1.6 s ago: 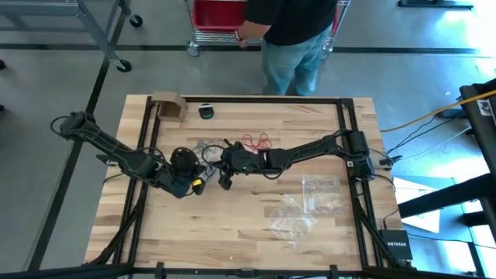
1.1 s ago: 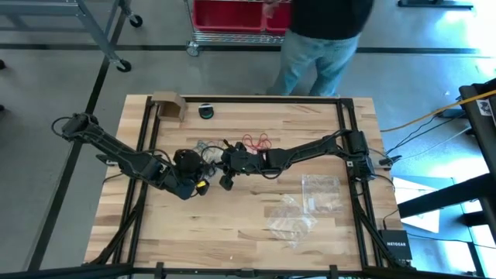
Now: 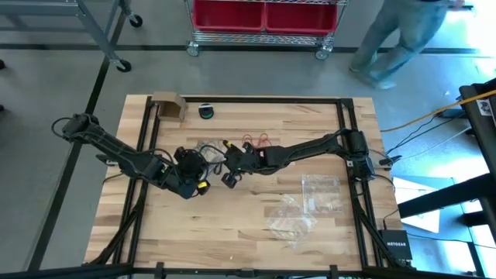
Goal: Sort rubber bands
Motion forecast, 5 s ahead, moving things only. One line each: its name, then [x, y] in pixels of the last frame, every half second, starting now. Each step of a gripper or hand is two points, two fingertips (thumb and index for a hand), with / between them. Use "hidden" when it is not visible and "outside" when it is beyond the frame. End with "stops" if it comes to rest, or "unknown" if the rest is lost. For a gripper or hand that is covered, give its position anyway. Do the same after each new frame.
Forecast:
clear plastic bag: [209, 158] [210, 162] [210, 167] [210, 171] [208, 170] [206, 169] [203, 168] [203, 164] [207, 160] stops
robot's right gripper: [226, 164]/[226, 164] [226, 183]/[226, 183] [221, 181]/[221, 181] [214, 174]/[214, 174] [209, 171]/[209, 171] [207, 162]/[207, 161] [197, 156]/[197, 155] [197, 157]/[197, 156] [201, 164]/[201, 163] stops

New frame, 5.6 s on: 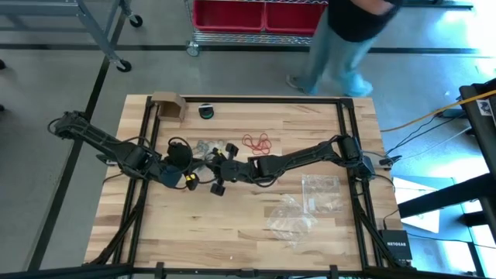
clear plastic bag: [207, 158] [208, 158] [209, 165] [209, 171] stops
hand on the left: outside outside outside outside outside outside outside outside [266, 72]/[273, 76] [252, 54]/[257, 62] [258, 47]/[262, 54]
robot's left gripper: [204, 161]/[204, 161] [206, 165]/[206, 165] [212, 178]/[212, 178] [212, 181]/[212, 181] [213, 182]/[213, 182] [212, 181]/[212, 181] [208, 178]/[208, 178] stops
robot's right gripper: [208, 166]/[208, 166] [216, 172]/[216, 172] [224, 188]/[224, 188] [215, 180]/[215, 180] [213, 184]/[213, 184] [218, 186]/[218, 186] [220, 187]/[220, 187] [223, 187]/[223, 186] [234, 192]/[234, 191] [233, 193]/[233, 188] [231, 194]/[231, 184]

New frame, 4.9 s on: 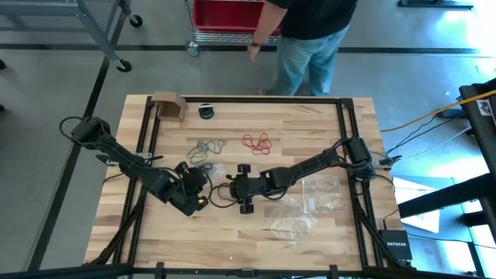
hand on the left: [250, 54]/[253, 62] [291, 18]/[295, 23] [276, 52]/[281, 56] [240, 67]/[246, 72] [183, 63]/[189, 69] [128, 91]/[131, 97] [78, 144]/[77, 151] [29, 197]/[22, 204] outside outside outside
robot's right gripper: [232, 195]/[232, 185] [230, 192]/[230, 182] [230, 192]/[229, 182] [230, 192]/[229, 182] [230, 192]/[229, 182] [230, 192]/[230, 182] [230, 193]/[230, 182] [230, 193]/[229, 182] [222, 192]/[220, 181] [217, 193]/[213, 183] [218, 190]/[213, 182]

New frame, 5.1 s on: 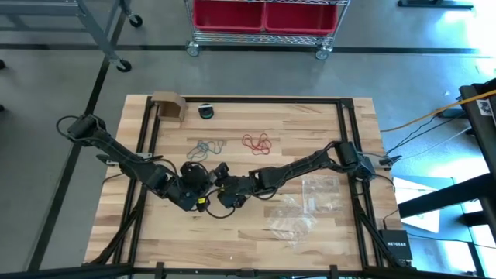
robot's left gripper: [213, 184]/[213, 184] [212, 184]/[212, 184] [206, 176]/[206, 176] [204, 170]/[204, 170] [205, 179]/[207, 182] [207, 180]/[209, 189] [210, 180]/[213, 189] [208, 174]/[210, 181] [209, 178]/[211, 183] [210, 167]/[210, 167] [210, 168]/[210, 168]

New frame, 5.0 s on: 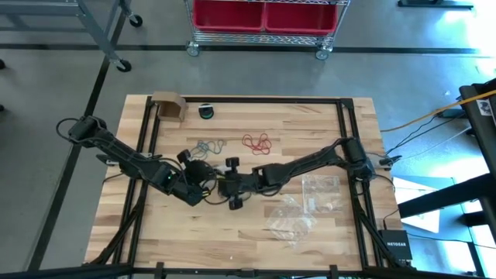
robot's right gripper: [219, 186]/[219, 180] [238, 203]/[237, 188] [236, 204]/[235, 189] [234, 194]/[235, 179] [233, 191]/[234, 176] [234, 194]/[234, 180] [236, 202]/[235, 189] [234, 200]/[235, 186] [234, 197]/[234, 190] [229, 190]/[229, 190] [211, 175]/[211, 175]

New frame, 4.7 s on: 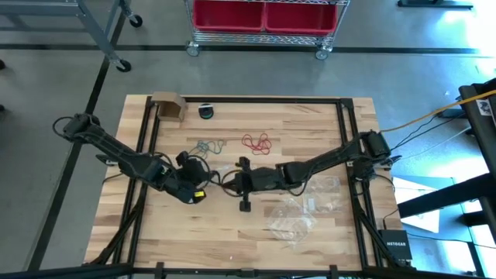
clear plastic bag: [215, 174] [208, 174] [207, 174] [207, 173] [206, 165] [206, 164] stops
robot's right gripper: [223, 186]/[223, 186] [208, 169]/[208, 169] [202, 174]/[202, 174] [206, 180]/[206, 180] [209, 176]/[209, 176] [213, 175]/[213, 175] [210, 176]/[210, 168] [211, 176]/[212, 165] [211, 177]/[212, 162] stops

